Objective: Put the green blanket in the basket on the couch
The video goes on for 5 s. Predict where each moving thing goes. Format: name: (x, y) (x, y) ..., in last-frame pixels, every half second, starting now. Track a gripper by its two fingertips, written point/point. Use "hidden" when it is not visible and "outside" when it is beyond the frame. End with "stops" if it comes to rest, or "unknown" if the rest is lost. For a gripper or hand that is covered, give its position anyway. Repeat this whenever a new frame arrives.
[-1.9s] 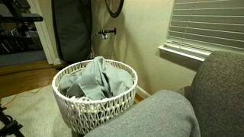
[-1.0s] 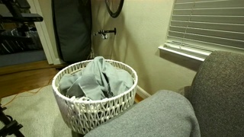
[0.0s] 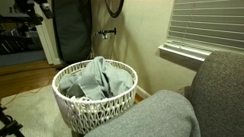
gripper: (51, 19)/(40, 24) (70, 24)/(57, 29) (83, 27)/(70, 31) (91, 34)/(78, 36) (98, 42)/(85, 43) (103, 51)/(91, 51) (104, 58)/(92, 57) (102, 64)/(91, 63) (100, 66)/(89, 65) (100, 67)/(89, 67) (100, 69)/(94, 68)

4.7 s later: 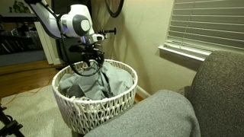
green blanket: (96, 83) (97, 83) (97, 83) (97, 82) (98, 80) (98, 78) (99, 79) (101, 80) (101, 81) (102, 82) (103, 83)
gripper: (101, 68)/(90, 67) (100, 69)/(95, 68) (99, 69)/(98, 69) (102, 64)/(101, 63) (105, 55)/(104, 56) (104, 56)/(103, 56) (111, 58)/(110, 58) (117, 59)/(117, 59) (120, 65)/(120, 64) (126, 70)/(126, 70) (126, 75)/(126, 75)

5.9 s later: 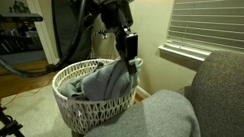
green blanket: (104, 83) (109, 80) (114, 83) (122, 89) (116, 104) stops
gripper: (133, 73)/(132, 73) (141, 65)/(140, 65) (153, 70)/(152, 70) (163, 72)/(159, 71) (170, 58)/(154, 59) (138, 41)/(125, 44) (121, 39)/(110, 40) (107, 40)/(96, 39) (103, 48)/(92, 47) (101, 56)/(89, 53) (97, 57)/(86, 54)

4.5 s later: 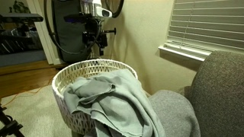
gripper: (101, 55)/(90, 53) (97, 57)/(86, 54) (97, 62)/(84, 59) (95, 67)/(83, 64) (95, 71)/(83, 68) (97, 73)/(85, 70) (103, 75)/(89, 73) (103, 79)/(90, 78) (103, 83)/(90, 81) (103, 85)/(90, 83) (100, 85)/(94, 84)

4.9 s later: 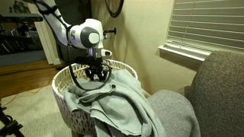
green blanket: (116, 104) (116, 104) (116, 104) (115, 103) (115, 103) (114, 102) (115, 103) (115, 105) (116, 106) (117, 107) (118, 110)
gripper: (101, 85)/(93, 84) (99, 84)/(98, 84) (102, 81)/(101, 81) (105, 77)/(104, 77) (108, 76)/(107, 76) (110, 75)/(109, 75) (113, 78)/(113, 78) (123, 81)/(122, 81) (133, 86)/(132, 86) (139, 94)/(138, 94) (140, 102)/(139, 102)

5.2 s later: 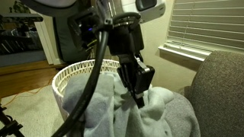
gripper: (140, 106)/(138, 105) (145, 110)/(135, 102) (138, 89)/(123, 82) (120, 70)/(109, 67) (111, 62)/(101, 60) (105, 65)/(96, 63) (105, 70)/(96, 68) (103, 74)/(94, 72) (104, 78)/(95, 76) (108, 79)/(98, 78) (110, 83)/(99, 83)

